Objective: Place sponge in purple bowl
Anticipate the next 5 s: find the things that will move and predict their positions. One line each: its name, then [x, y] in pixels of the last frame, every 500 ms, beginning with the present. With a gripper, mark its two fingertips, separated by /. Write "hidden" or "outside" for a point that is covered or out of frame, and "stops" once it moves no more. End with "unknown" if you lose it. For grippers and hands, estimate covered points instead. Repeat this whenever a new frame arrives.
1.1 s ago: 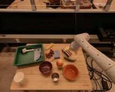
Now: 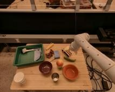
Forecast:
blue sponge: [57, 54] [57, 54] [57, 54] [57, 54] [57, 54] [57, 55] [57, 55] [57, 56] [58, 55] [58, 54] [52, 56]
robot's right gripper: [75, 54]/[64, 51] [75, 54]/[64, 51] [75, 54]/[64, 51] [74, 53]/[63, 51] [65, 51]/[54, 52] [61, 52]/[52, 55] [61, 53]/[52, 56] [60, 55]/[54, 57] [61, 53]/[54, 55] [61, 52]/[54, 54] [58, 58]/[52, 63]

